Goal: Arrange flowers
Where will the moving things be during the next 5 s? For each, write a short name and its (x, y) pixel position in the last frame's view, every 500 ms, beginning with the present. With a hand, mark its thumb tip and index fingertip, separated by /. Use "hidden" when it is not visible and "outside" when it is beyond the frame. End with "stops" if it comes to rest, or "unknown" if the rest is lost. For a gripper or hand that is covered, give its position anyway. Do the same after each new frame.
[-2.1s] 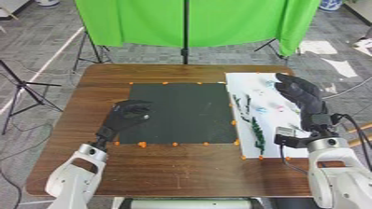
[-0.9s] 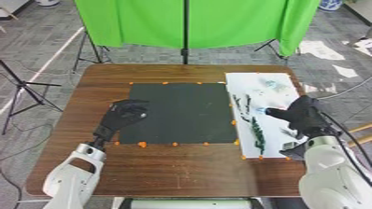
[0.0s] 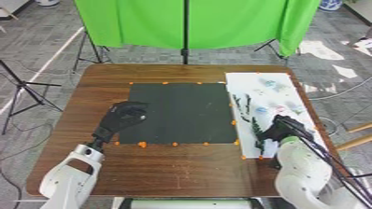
green leafy sprig: (258, 135) (258, 135) (257, 135) (254, 133) (249, 119) (225, 110) (195, 105) (169, 109) (162, 114) (158, 120) (156, 122)
left hand: (145, 117)/(149, 104) (145, 117)/(149, 104) (145, 117)/(148, 104) (144, 117)/(148, 104) (142, 116)/(146, 103) (118, 104)/(119, 93) (97, 91)/(94, 82) (109, 87)/(106, 77) (119, 77)/(116, 68) (127, 86)/(123, 77) (130, 93)/(128, 84)
right hand: (256, 138)/(271, 128) (253, 136)/(264, 132) (252, 139)/(256, 131) (251, 137)/(255, 131) (250, 121)/(254, 117) (224, 112)/(229, 109) (193, 108)/(197, 105) (167, 112)/(171, 108) (160, 117)/(164, 112) (158, 122)/(163, 118) (157, 124)/(161, 120)

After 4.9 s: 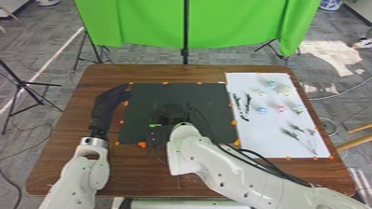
green leafy sprig: (156, 121) (155, 122) (147, 126) stops
left hand: (130, 93)/(128, 84) (130, 93)/(128, 84) (130, 93)/(127, 83) (130, 93)/(126, 83) (127, 94)/(124, 84) (121, 96)/(117, 86) (116, 98)/(112, 88) (107, 100)/(103, 90) (104, 105)/(100, 96) (113, 110)/(113, 101) (116, 115)/(117, 105)
right hand: (158, 124)/(162, 119) (156, 126)/(160, 122) (145, 131)/(151, 127) (144, 131)/(151, 127) (145, 132)/(151, 127) (145, 135)/(152, 127) (146, 138)/(153, 127) (157, 127)/(160, 114) (198, 99)/(211, 89) (262, 104)/(280, 95) (290, 129)/(309, 119)

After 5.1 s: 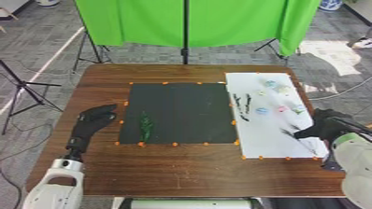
branching sprig with yellowish buds: (300, 137) (300, 137) (302, 137) (296, 124) (261, 106) (218, 106) (201, 111) (184, 115) (173, 119) (171, 122) (170, 125)
left hand: (116, 116)/(117, 106) (117, 118)/(118, 108) (118, 119)/(119, 109) (119, 119)/(120, 109) (120, 120)/(121, 109) (121, 120)/(123, 109) (123, 119)/(124, 108) (124, 117)/(126, 107) stops
right hand: (294, 135)/(312, 125) (301, 143)/(315, 135) (304, 145)/(312, 139) (299, 132)/(304, 129) (266, 115)/(271, 112) (226, 116)/(231, 113) (207, 121)/(212, 117) (188, 127)/(193, 122) (177, 131)/(180, 125) (175, 133)/(177, 126) (173, 135)/(174, 127)

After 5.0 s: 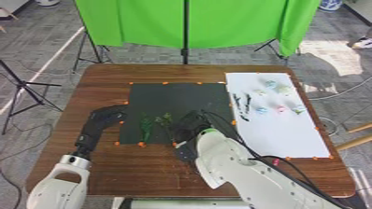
dark forked sprig: (242, 107) (242, 107) (242, 107) (242, 107) (242, 107) (242, 107) hidden hidden hidden (209, 120) (206, 124)
right hand: (173, 135)/(174, 127) (194, 118)/(202, 110) (216, 101)/(229, 94) (229, 93)/(245, 86) (230, 97)/(244, 92) (231, 102)/(244, 98) (238, 105)/(244, 102) (230, 112)/(233, 108) (218, 120)/(220, 115) (207, 129)/(206, 121) (205, 134)/(203, 125)

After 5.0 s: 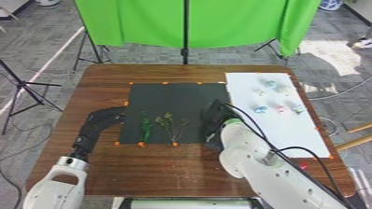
light blue flower: (262, 110) (262, 110) (262, 110) (262, 110) (262, 110) (262, 110) (262, 110) (262, 111) (255, 112) (214, 116) (173, 120)
left hand: (124, 118)/(126, 107) (124, 118)/(126, 107) (124, 118)/(126, 107) (125, 118)/(127, 107) (125, 117)/(128, 107) (124, 117)/(126, 107) (121, 117)/(122, 108) (123, 118)/(124, 108) (123, 117)/(125, 107) (116, 118)/(116, 107) (109, 118)/(106, 107)
right hand: (205, 134)/(203, 125) (204, 134)/(201, 123) (204, 133)/(201, 116) (199, 129)/(194, 116) (201, 131)/(197, 117) (207, 102)/(216, 95) (246, 94)/(254, 86) (258, 111)/(264, 108) (253, 114)/(256, 111) (213, 116)/(214, 114) (172, 118)/(171, 116)

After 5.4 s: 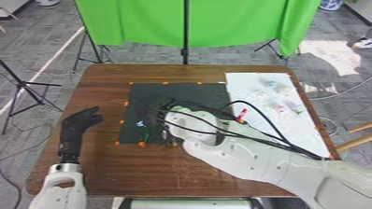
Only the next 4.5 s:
light blue flower: (141, 123) (139, 125) (138, 128) stops
left hand: (103, 118)/(98, 107) (106, 117)/(102, 105) (109, 115)/(105, 104) (112, 113)/(108, 102) (108, 121)/(104, 110) (109, 122)/(105, 110) (110, 122)/(106, 110) (108, 119)/(104, 108) (105, 116)/(102, 106) (104, 114)/(101, 105)
right hand: (140, 120)/(137, 118) (139, 119)/(133, 120) (138, 118)/(130, 121) (137, 117)/(127, 122) (172, 58)/(177, 43) (259, 74)/(268, 67) (272, 95)/(282, 89) (275, 103)/(283, 98) (279, 111)/(285, 107) (281, 116)/(285, 113)

